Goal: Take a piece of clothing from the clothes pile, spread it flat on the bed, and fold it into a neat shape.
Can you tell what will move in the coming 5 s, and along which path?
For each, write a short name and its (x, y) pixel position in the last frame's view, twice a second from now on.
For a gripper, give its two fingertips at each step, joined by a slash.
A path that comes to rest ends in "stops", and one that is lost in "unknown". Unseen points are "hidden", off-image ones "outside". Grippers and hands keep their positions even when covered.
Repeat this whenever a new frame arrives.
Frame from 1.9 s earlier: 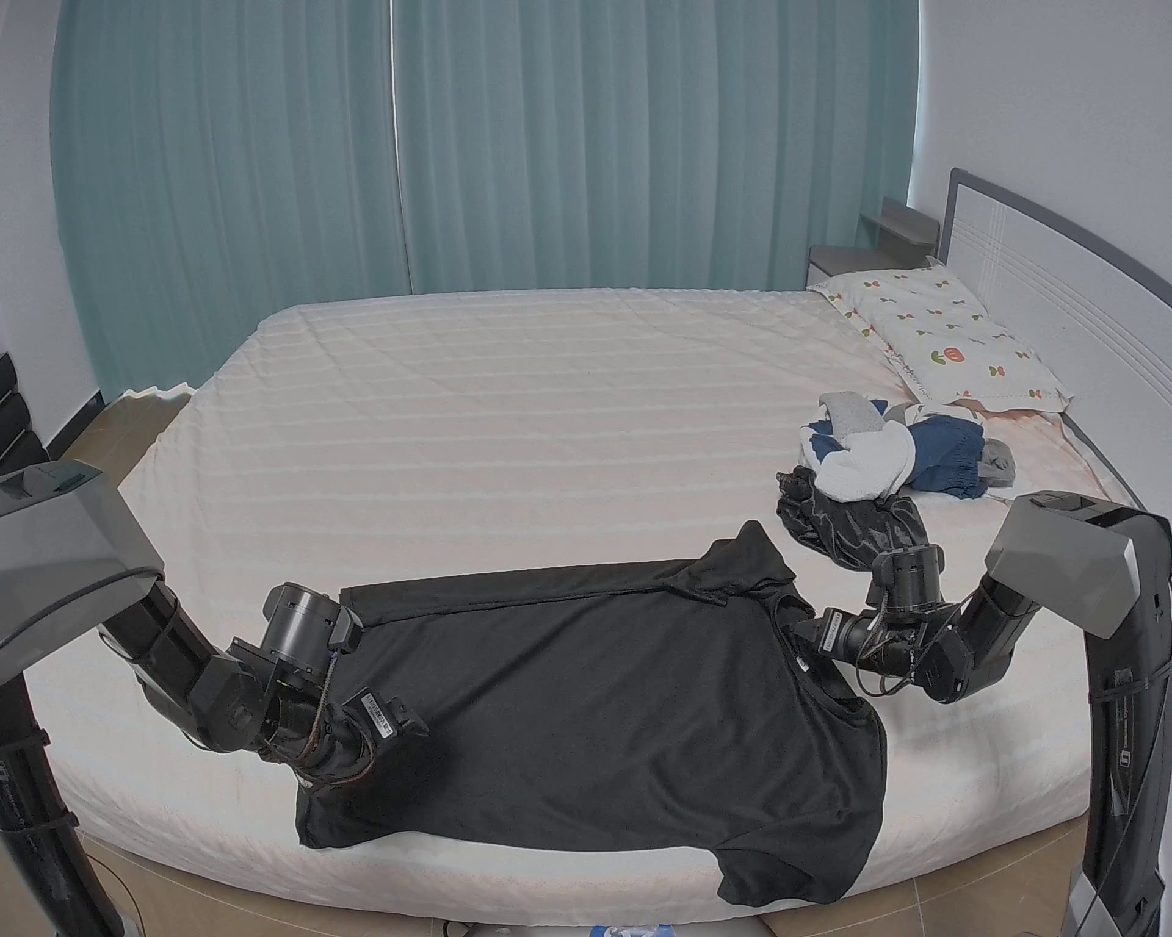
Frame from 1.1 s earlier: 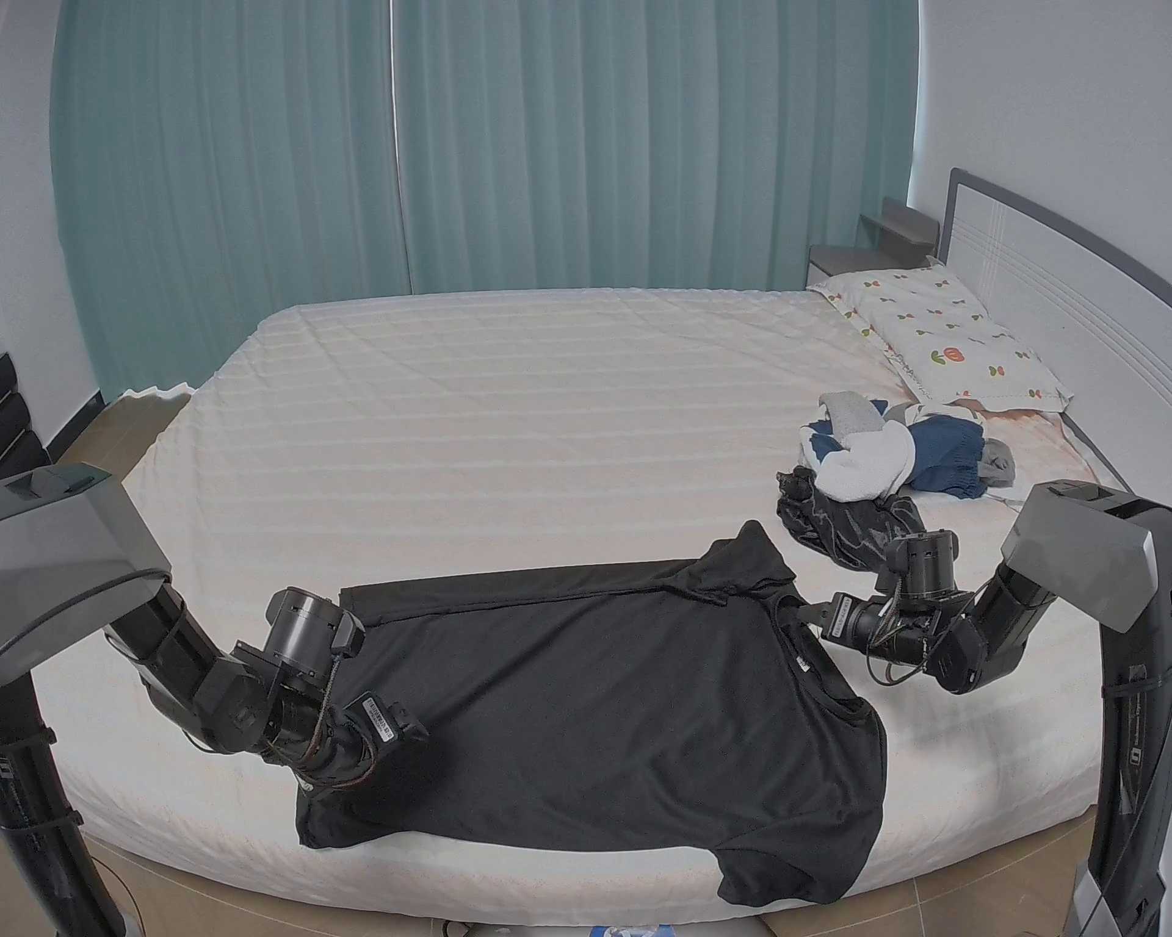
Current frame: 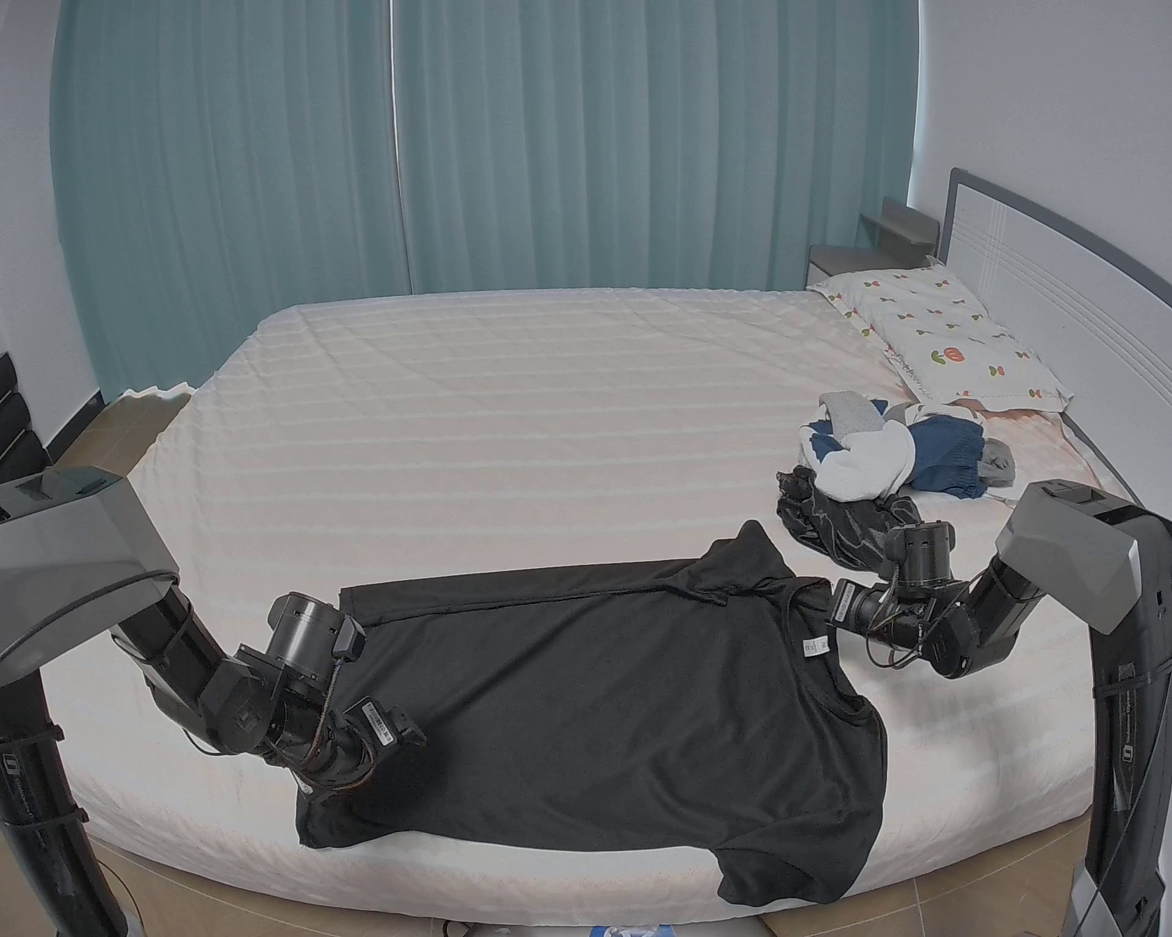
black T-shirt: (615, 712) (618, 712) (619, 712) (619, 712) (619, 712) (619, 712) (619, 712) (622, 712) (626, 712) (625, 697) (622, 677)
robot's left gripper: (352, 787)/(423, 740) (352, 788)/(423, 742) (352, 789)/(423, 742) (352, 789)/(423, 743) (352, 790)/(423, 744) (352, 790)/(423, 744) (352, 791)/(423, 744) (350, 793)/(422, 747) (344, 789)/(415, 744) (338, 784)/(408, 737) (318, 766)/(382, 715)
robot's right gripper: (834, 600)/(837, 601) (850, 594)/(853, 594) (832, 588)/(887, 608) (842, 634)/(872, 645) (890, 646)/(893, 647) (853, 639)/(902, 664) (873, 668)/(875, 670) (903, 672)/(906, 674) (889, 646)/(938, 675) (860, 698)/(914, 730) (849, 703)/(896, 727)

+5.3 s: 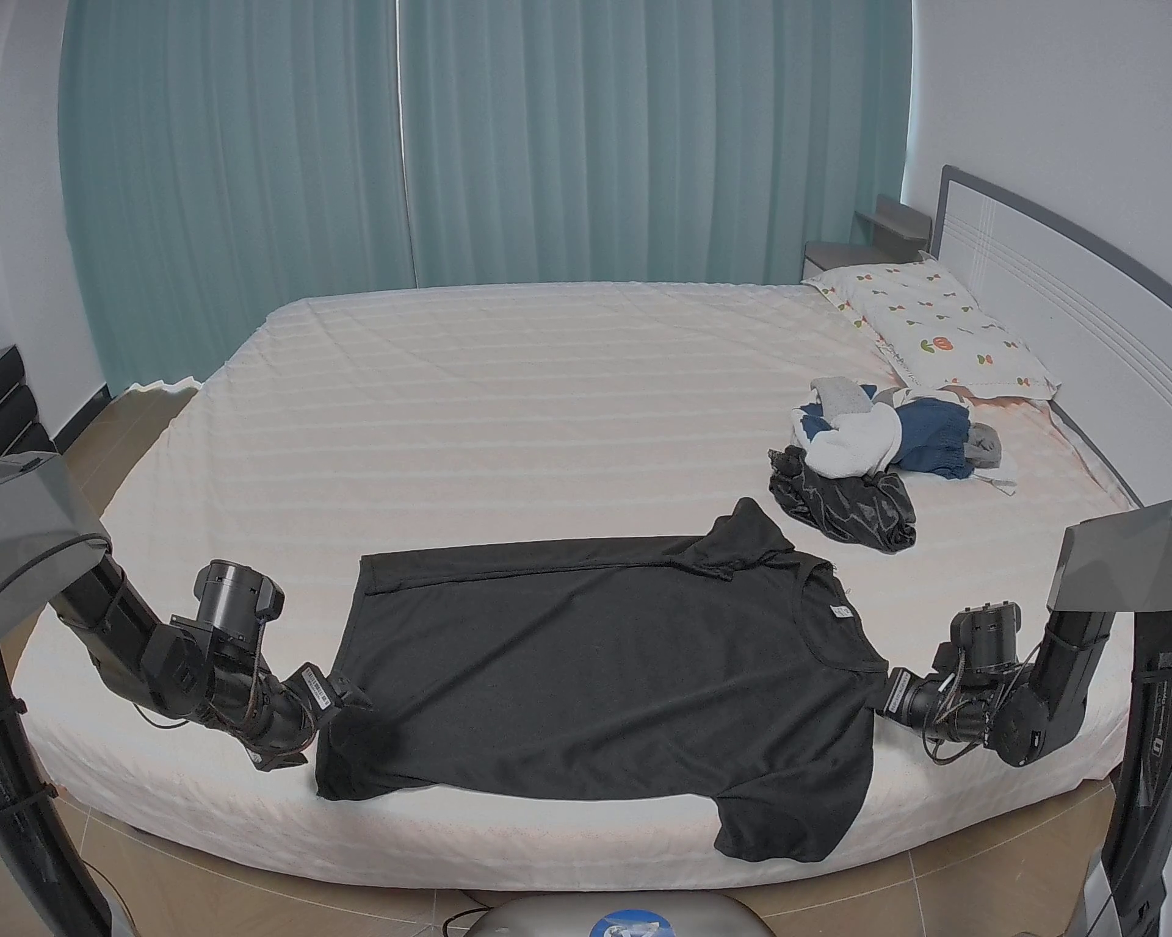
robot's left gripper: (307, 757)/(369, 705) (300, 763)/(362, 716) (303, 769)/(367, 724) (334, 766)/(347, 760) (325, 766)/(330, 764) (321, 762)/(326, 760) (319, 762)/(323, 760) (311, 778)/(316, 777) (314, 774)/(318, 773) (311, 777)/(315, 775) (280, 780)/(356, 752)
robot's right gripper: (872, 695)/(876, 697) (886, 655)/(889, 657) (883, 650)/(885, 651) (860, 642)/(906, 669) (861, 703)/(912, 723) (836, 749)/(877, 757) (870, 775)/(873, 776) (900, 795)/(903, 795) (890, 793)/(909, 793) (875, 708)/(928, 727) (845, 680)/(896, 706)

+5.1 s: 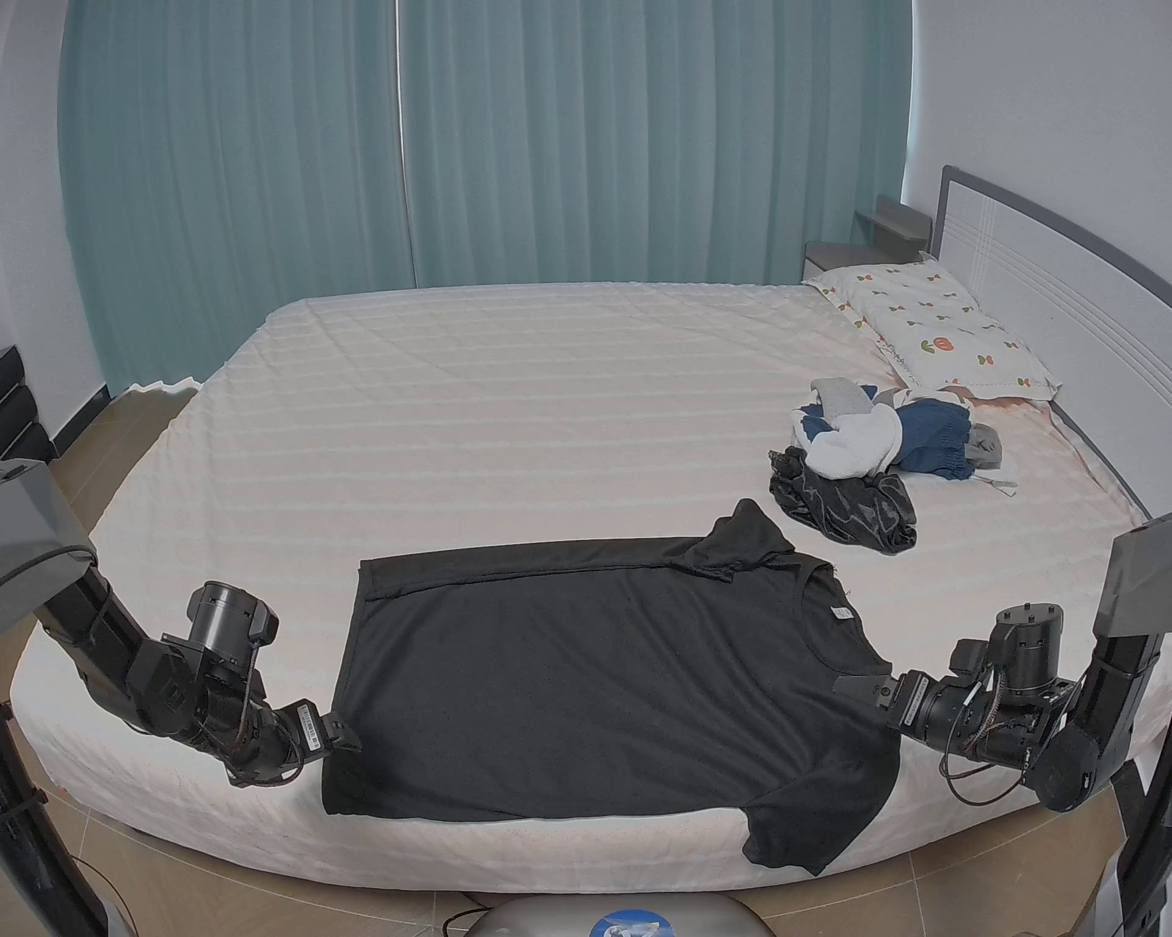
black T-shirt: (626, 686) (638, 686) (659, 688) (670, 718) (669, 737) stops
robot's left gripper: (282, 775)/(357, 745) (286, 766)/(360, 734) (290, 759)/(361, 721) (323, 730)/(385, 674) (357, 679)/(414, 618) (394, 640)/(450, 584) (403, 646)/(458, 592) (405, 598)/(452, 539) (373, 571)/(405, 508) (381, 597)/(426, 543) (392, 591)/(443, 547)

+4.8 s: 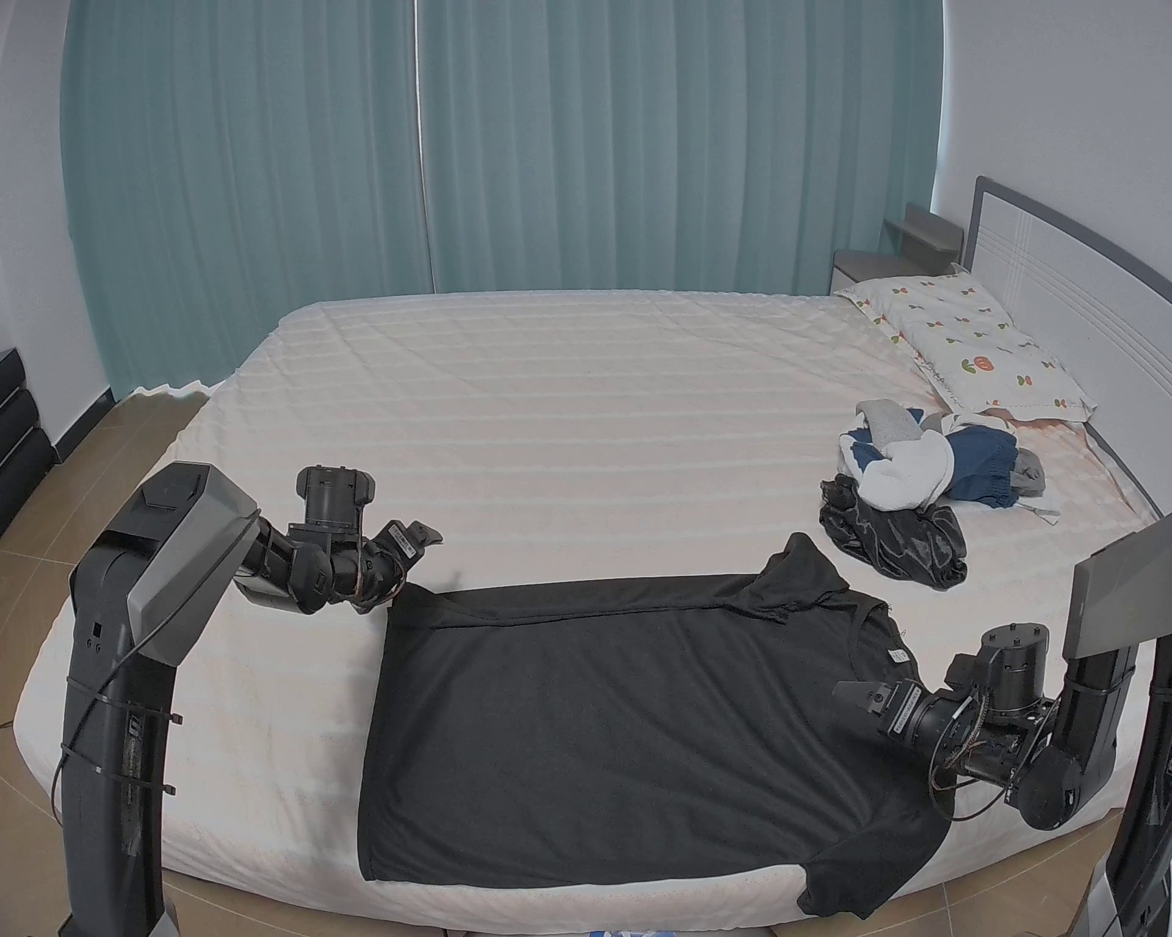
robot's left gripper: (389, 588)/(437, 539) (392, 599)/(443, 559) (403, 567)/(406, 565) (392, 556)/(394, 553) (384, 567)/(387, 564) (370, 594)/(411, 539) (372, 591)/(403, 526) stops
robot's right gripper: (841, 682)/(891, 715) (841, 683)/(891, 715) (841, 682)/(891, 715) (841, 682)/(891, 714) (846, 645)/(895, 680) (802, 597)/(854, 636) (748, 567)/(800, 606) (734, 557)/(785, 596) (742, 450)/(786, 492) (752, 455)/(796, 492) (746, 440)/(793, 479)

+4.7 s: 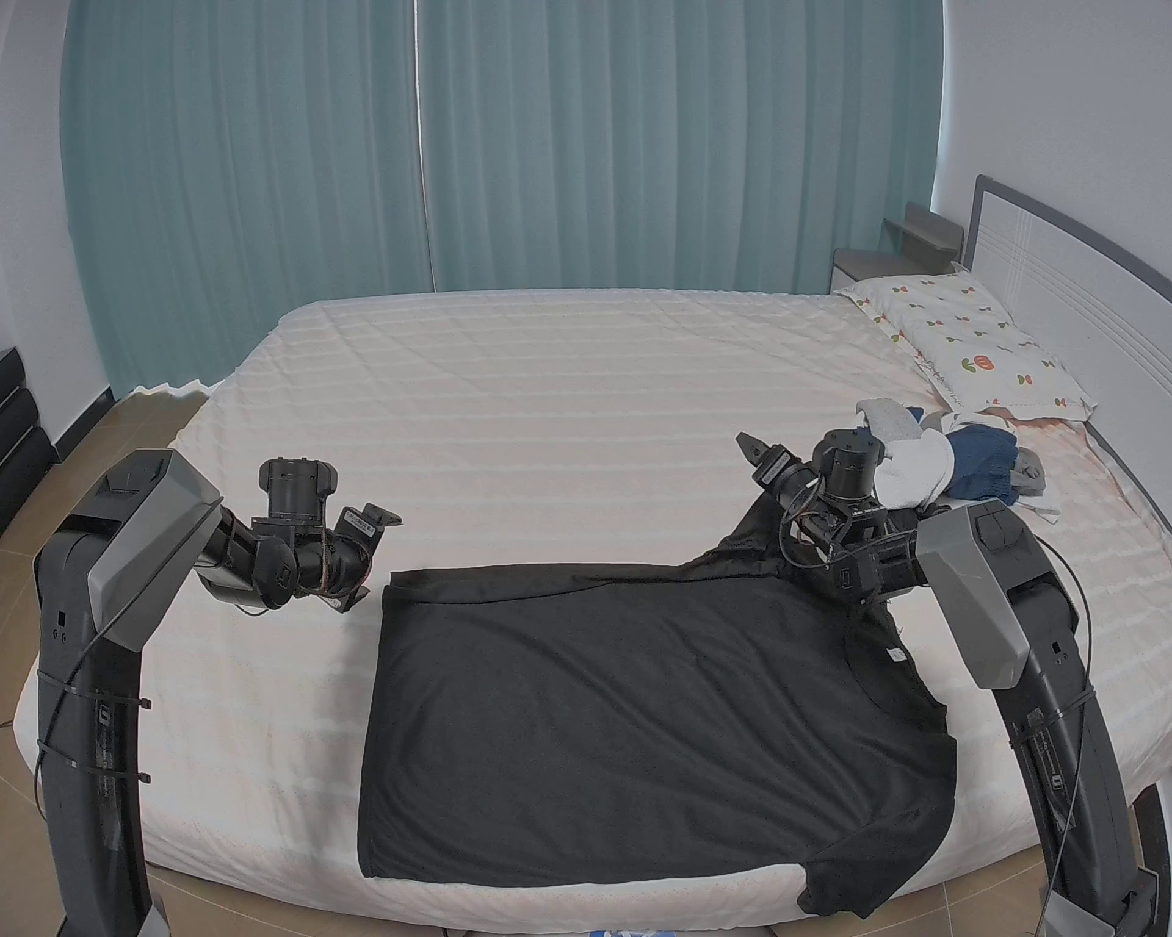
robot's right gripper: (745, 431)/(789, 471) (751, 492)/(801, 527) (752, 526)/(804, 558) (720, 536)/(773, 567) (707, 474)/(754, 510) (765, 483)/(814, 518) (797, 515)/(843, 547) (808, 543)/(818, 549) (836, 514)/(838, 516) (839, 516)/(841, 518) (808, 516)/(854, 546)

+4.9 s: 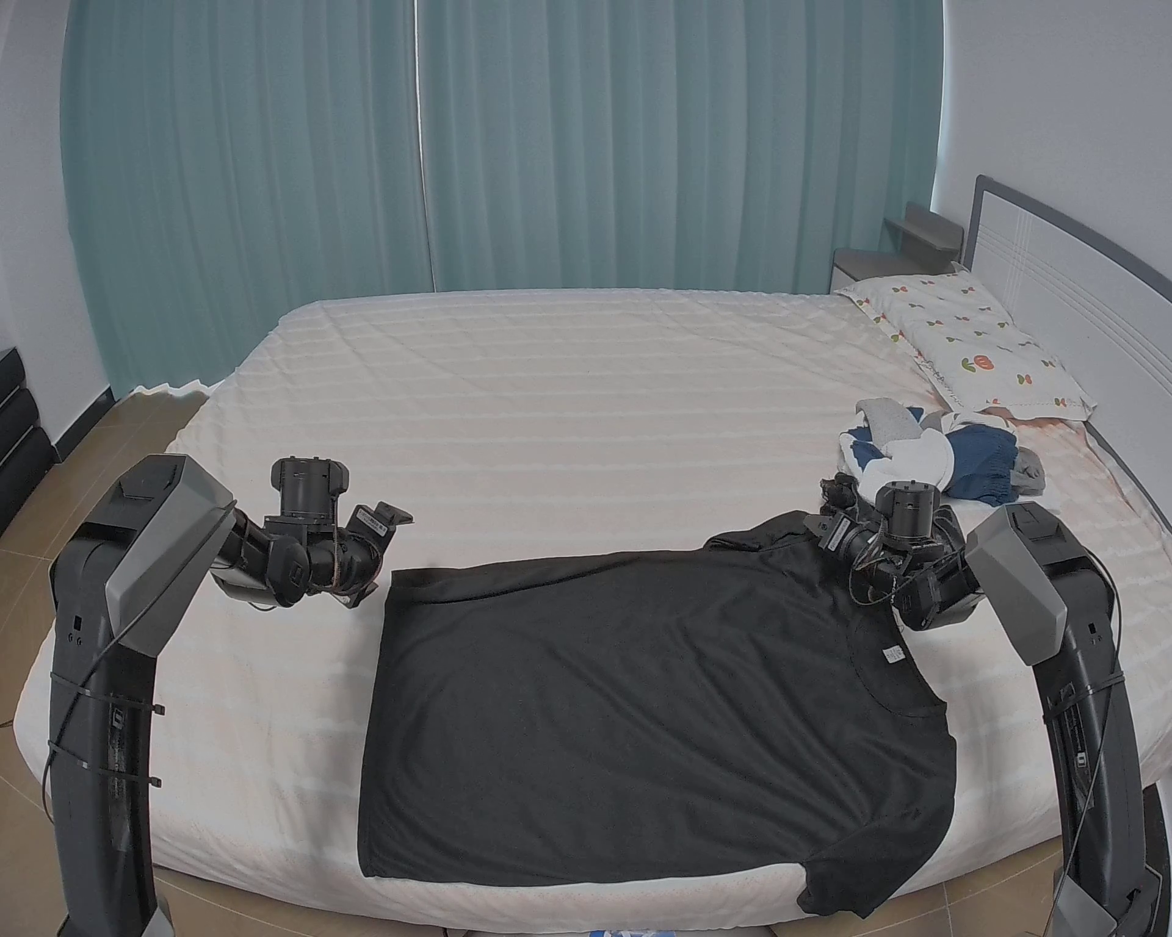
robot's left gripper: (378, 583)/(411, 520) (386, 580)/(423, 522) (406, 566)/(408, 563) (384, 544)/(386, 541) (373, 545)/(375, 542) (384, 556)/(387, 553) (392, 564)/(394, 560) (399, 574)/(401, 571) (392, 575)/(402, 561) (387, 588)/(428, 535) (403, 566)/(405, 563)
robot's right gripper: (813, 514)/(851, 539) (810, 524)/(856, 554) (808, 522)/(855, 553) (817, 503)/(863, 535) (820, 513)/(866, 545) (821, 519)/(867, 551) (809, 527)/(851, 555) (832, 538)/(835, 540) stops

